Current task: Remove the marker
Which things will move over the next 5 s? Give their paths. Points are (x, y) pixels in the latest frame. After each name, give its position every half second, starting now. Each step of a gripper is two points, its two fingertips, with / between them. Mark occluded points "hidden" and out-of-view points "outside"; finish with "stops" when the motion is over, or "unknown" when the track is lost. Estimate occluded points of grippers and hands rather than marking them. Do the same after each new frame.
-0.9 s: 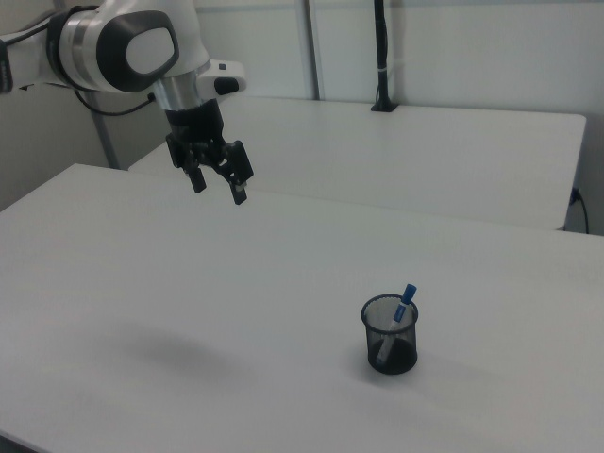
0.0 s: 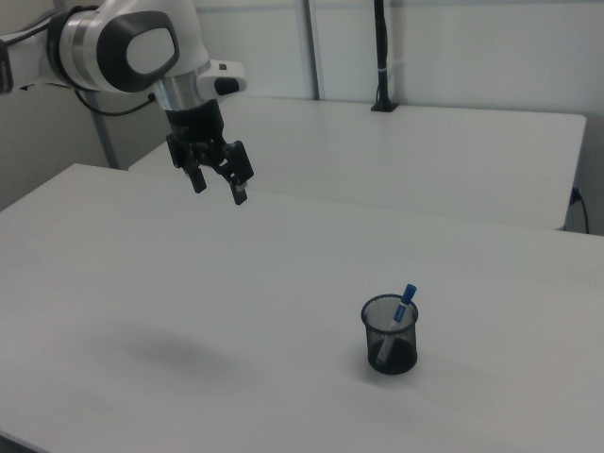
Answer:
blue and white marker: (396, 325) (396, 325) (396, 325) (396, 325) (396, 325) (396, 325) (398, 324) (400, 324) (382, 307) (333, 263) (291, 234)
gripper: (241, 201)/(204, 191) (241, 201)/(204, 191) (247, 203)/(210, 192) (321, 204)/(273, 201) (390, 242)/(344, 238) (420, 277)/(374, 271) (432, 306)/(391, 298) (419, 302)/(411, 300) (418, 283)/(414, 282) (403, 226)/(399, 225) (295, 209)/(290, 208)

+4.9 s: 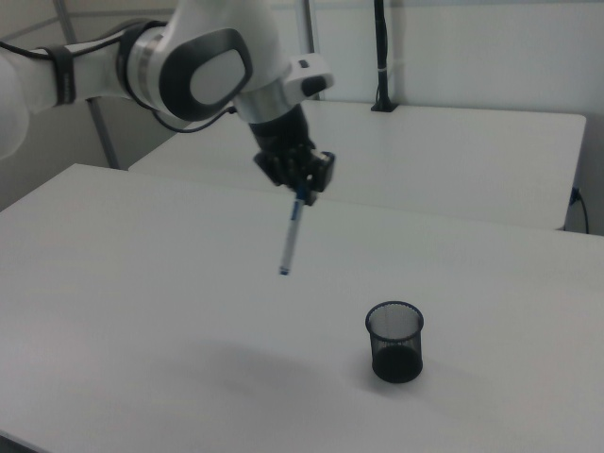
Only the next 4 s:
blue and white marker: (293, 228) (279, 257) (264, 286) (261, 305) (267, 313) (271, 317) stops
gripper: (317, 202)/(312, 201) (263, 249)/(259, 248) (271, 275)/(267, 274) (282, 291)/(278, 290) (295, 290)/(275, 285) (303, 276)/(267, 268) (286, 217)/(248, 212) (235, 188)/(197, 182) (220, 188)/(182, 180)

